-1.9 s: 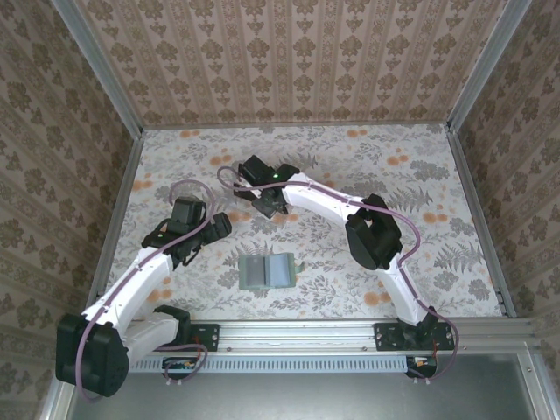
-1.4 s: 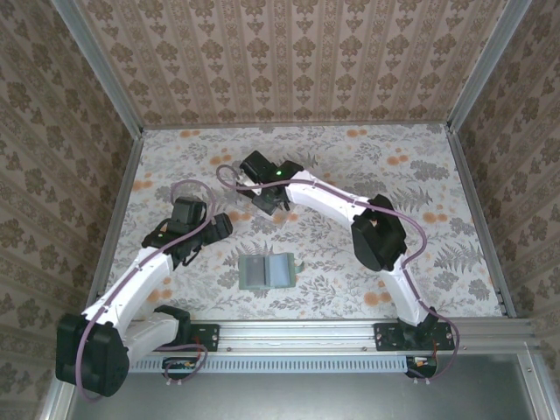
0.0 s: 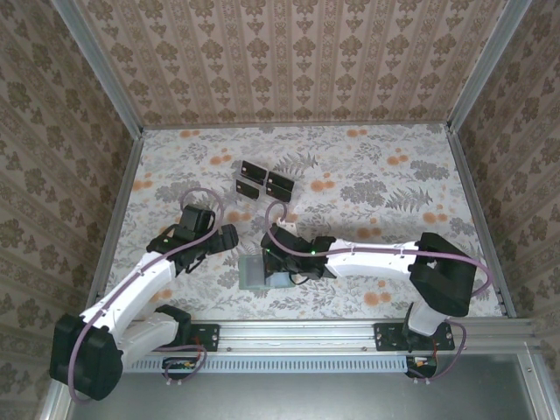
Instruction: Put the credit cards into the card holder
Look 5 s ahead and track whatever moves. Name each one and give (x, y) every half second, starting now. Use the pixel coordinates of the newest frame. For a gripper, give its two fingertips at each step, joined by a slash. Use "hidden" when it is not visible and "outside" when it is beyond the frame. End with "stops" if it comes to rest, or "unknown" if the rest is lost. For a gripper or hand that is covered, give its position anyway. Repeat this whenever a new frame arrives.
black credit card: (267, 264) (272, 270) (283, 259) (290, 244) (289, 247) (288, 249) stops
green card holder: (267, 271) (268, 270) (279, 259) stops
robot's left gripper: (200, 243)/(230, 235) (203, 243)/(233, 236) (220, 247)/(250, 245) (234, 250)/(264, 253) (238, 252)/(268, 256) (230, 258)/(261, 260) stops
robot's right gripper: (270, 257)/(271, 257) (278, 263)/(279, 263) (291, 252)/(292, 252) (294, 240)/(294, 240) (298, 242)/(298, 242) (292, 244)/(293, 244) (292, 247)/(292, 247) stops

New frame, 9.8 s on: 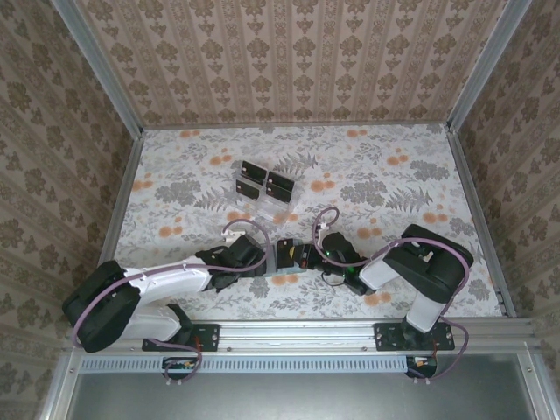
black credit card: (285, 253) (283, 250) (283, 249) (283, 249) (283, 251) (282, 254) (281, 255) (280, 257) (278, 257) stops
robot's left gripper: (227, 261)/(257, 260) (227, 261)/(257, 261) (227, 261)/(257, 261) (227, 262)/(257, 261) (227, 262)/(257, 261) (227, 262)/(257, 261) (227, 262)/(257, 261) (227, 262)/(257, 261) (227, 262)/(257, 261) (226, 261)/(257, 260) (213, 266)/(244, 263)
robot's right gripper: (292, 250)/(292, 250) (289, 246)/(289, 246) (289, 247)/(290, 247) (289, 246)/(290, 246) (290, 249)/(290, 250) (289, 252)/(289, 252) (289, 255)/(289, 255) (287, 256)/(287, 256) (283, 255)/(283, 255) (280, 254)/(282, 255) (278, 253)/(285, 254)

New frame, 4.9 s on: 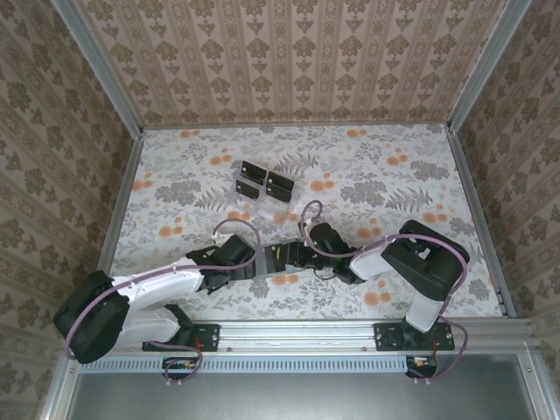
black credit card: (275, 258) (273, 259) (270, 260) (264, 263) (261, 265) stops
robot's left gripper: (216, 266)/(246, 264) (211, 269)/(241, 267) (211, 269)/(242, 267) (211, 269)/(242, 267) (212, 268)/(242, 266) (212, 268)/(242, 266) (206, 264)/(236, 259) (205, 265)/(236, 260) (208, 266)/(238, 261) stops
robot's right gripper: (278, 253)/(285, 254) (280, 255)/(283, 256) (277, 257)/(278, 257) (273, 259)/(274, 260) (268, 263)/(269, 263) (260, 264)/(268, 264) (271, 264)/(279, 263) (273, 265)/(277, 264) (270, 266)/(273, 266) (266, 266)/(271, 265) (275, 262)/(285, 259)

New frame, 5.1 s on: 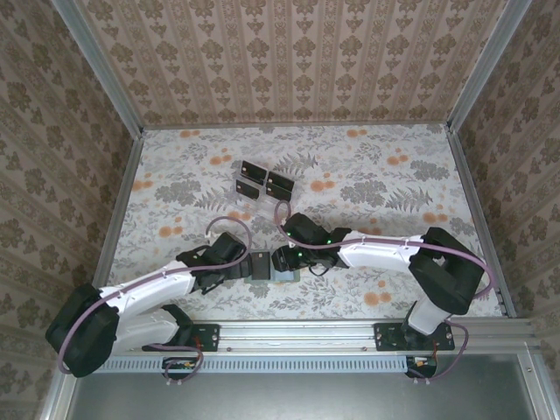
robot's left gripper: (213, 266)/(244, 263) (220, 266)/(250, 264) (225, 265)/(256, 266) (228, 264)/(259, 266) (230, 263)/(261, 267) (237, 259)/(267, 265) (241, 260)/(270, 268) stops
robot's right gripper: (276, 262)/(286, 260) (270, 265)/(280, 263) (266, 259)/(277, 260) (267, 248)/(277, 248) (269, 255)/(280, 255) (263, 255)/(274, 256) (263, 255)/(273, 256) (266, 243)/(278, 244) (274, 252)/(285, 253) (276, 257)/(288, 259) (278, 258)/(289, 260)

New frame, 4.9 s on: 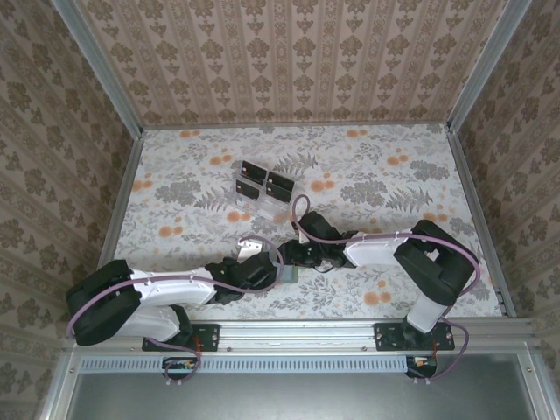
black credit card: hidden hidden hidden (254, 266) (254, 266) (254, 266) (254, 266) (256, 265) (265, 257) stops
robot's left gripper: (239, 263)/(269, 269) (238, 263)/(268, 270) (236, 263)/(266, 270) (230, 256)/(261, 260) (235, 258)/(265, 263) (230, 264)/(260, 268) (229, 265)/(259, 268) (228, 263)/(259, 266) (225, 261)/(256, 263) (226, 259)/(257, 261) (229, 257)/(260, 260)
robot's right gripper: (277, 258)/(289, 260) (273, 257)/(284, 259) (270, 257)/(281, 259) (271, 255)/(282, 257) (273, 255)/(284, 256) (274, 259)/(285, 261) (277, 253)/(288, 255) (276, 263)/(283, 263) (283, 253)/(284, 253) (288, 255)/(288, 255) (291, 244)/(300, 243)

